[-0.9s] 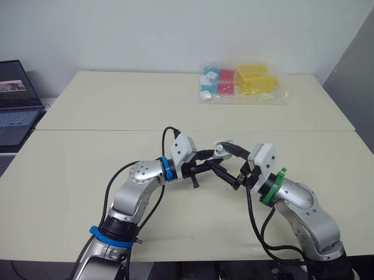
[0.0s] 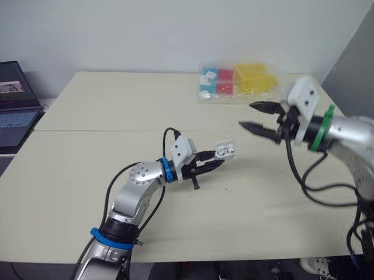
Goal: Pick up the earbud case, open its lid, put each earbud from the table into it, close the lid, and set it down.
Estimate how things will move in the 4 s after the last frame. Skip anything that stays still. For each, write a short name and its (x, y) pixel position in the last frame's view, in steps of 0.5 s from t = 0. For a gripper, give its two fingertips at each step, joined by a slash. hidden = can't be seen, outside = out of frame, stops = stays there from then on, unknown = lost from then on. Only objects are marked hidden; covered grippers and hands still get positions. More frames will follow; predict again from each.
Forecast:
white earbud case: (225, 150) (226, 150) (226, 153) (223, 155) (223, 153) (225, 170) (225, 179) (220, 178) (216, 177)
left gripper: (220, 153)/(224, 160) (221, 153)/(225, 160) (220, 153)/(224, 162) (219, 155)/(223, 162) (219, 153)/(223, 160) (222, 170)/(225, 175) (223, 181)/(228, 185) (205, 179)/(214, 189) (179, 177)/(191, 195)
right gripper: (250, 105)/(238, 123) (230, 131)/(228, 133) (223, 142)/(223, 144) (224, 149)/(224, 151) (226, 155)/(226, 157) (243, 165)/(242, 167) (254, 171)/(253, 173) (258, 168)/(257, 170) (262, 163)/(262, 165)

